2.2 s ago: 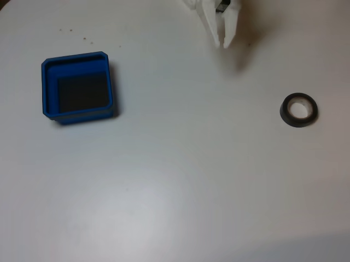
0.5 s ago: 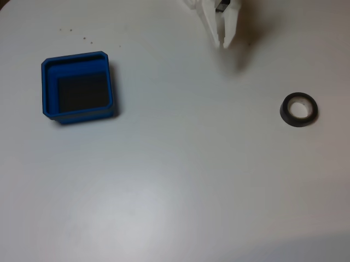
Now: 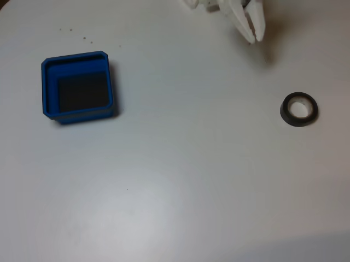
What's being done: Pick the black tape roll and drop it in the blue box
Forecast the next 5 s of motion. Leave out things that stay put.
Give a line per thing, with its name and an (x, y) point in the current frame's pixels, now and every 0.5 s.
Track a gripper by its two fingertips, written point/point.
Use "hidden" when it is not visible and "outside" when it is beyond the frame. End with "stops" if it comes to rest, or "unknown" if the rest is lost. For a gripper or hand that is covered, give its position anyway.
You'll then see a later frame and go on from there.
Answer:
white gripper: (253, 43)/(259, 41) (261, 41)/(266, 39) (265, 47)/(271, 45) (270, 58)/(275, 55) (275, 70)/(279, 66) (279, 73)/(284, 69) (287, 83)/(292, 77) (290, 90)/(296, 84) (295, 90)/(303, 84) (294, 97)/(307, 87) (290, 103)/(306, 95)

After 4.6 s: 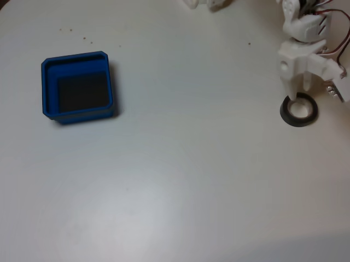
white gripper: (293, 100)/(306, 91) (289, 104)/(306, 97) (281, 108)/(300, 104) (283, 110)/(301, 105) (281, 111)/(299, 107) (277, 113)/(296, 109) (277, 113)/(296, 110) (276, 114)/(295, 111) (276, 115)/(294, 112) stops

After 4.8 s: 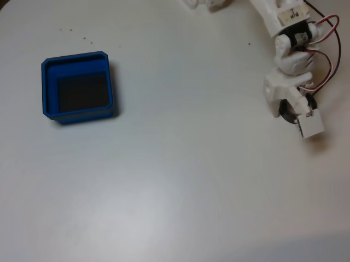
black tape roll: (298, 107) (297, 107) (296, 107) (296, 103) (301, 96) (303, 93) (291, 97) (286, 99) (251, 108) (195, 111) (139, 99)
white gripper: (276, 117)/(294, 113) (277, 117)/(290, 113) (277, 117)/(287, 114) (278, 112)/(287, 109) (281, 105)/(291, 101) (283, 102)/(293, 98) (271, 105)/(282, 102) (265, 107)/(276, 103) (231, 113)/(241, 111) (176, 110)/(186, 111) (120, 93)/(130, 97)

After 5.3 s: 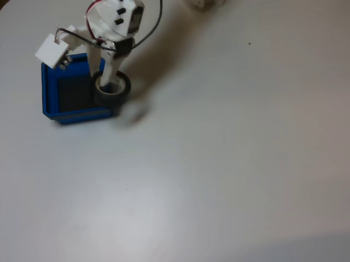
black tape roll: (111, 89) (103, 84) (94, 80) (86, 75) (83, 74) (86, 76) (87, 77) (87, 78) (86, 81) (88, 84) (90, 86)
white gripper: (94, 81)/(102, 86) (86, 75)/(94, 80) (79, 69)/(87, 75) (72, 64)/(79, 70) (69, 62)/(77, 68) (72, 66)/(79, 72) (73, 67)/(80, 73) (73, 68)/(80, 74) (73, 71)/(80, 77) (74, 74)/(81, 79) (77, 76)/(84, 82)

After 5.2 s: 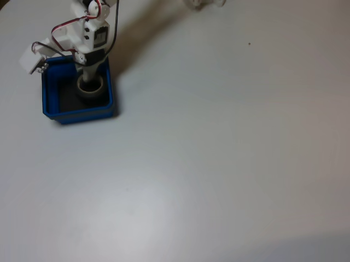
white gripper: (78, 76)/(85, 82) (79, 79)/(86, 85) (78, 79)/(85, 86) (75, 79)/(82, 87) (68, 76)/(74, 84) (87, 81)/(94, 86) (147, 102)/(157, 105) (195, 114)/(207, 114) (204, 108)/(216, 109) (204, 83)/(216, 83) (204, 47)/(216, 48)

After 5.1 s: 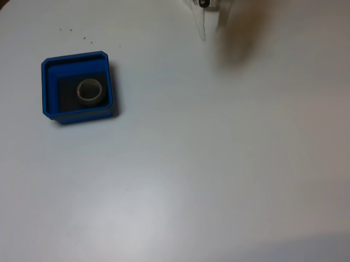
white gripper: (204, 40)/(215, 40) (205, 17)/(215, 17) (204, 33)/(214, 33) (204, 49)/(213, 49) (206, 57)/(214, 56) (212, 56)/(220, 56) (217, 52)/(224, 51) (219, 45)/(227, 45) (221, 41)/(229, 42) (223, 38)/(231, 38) (224, 34)/(232, 35)

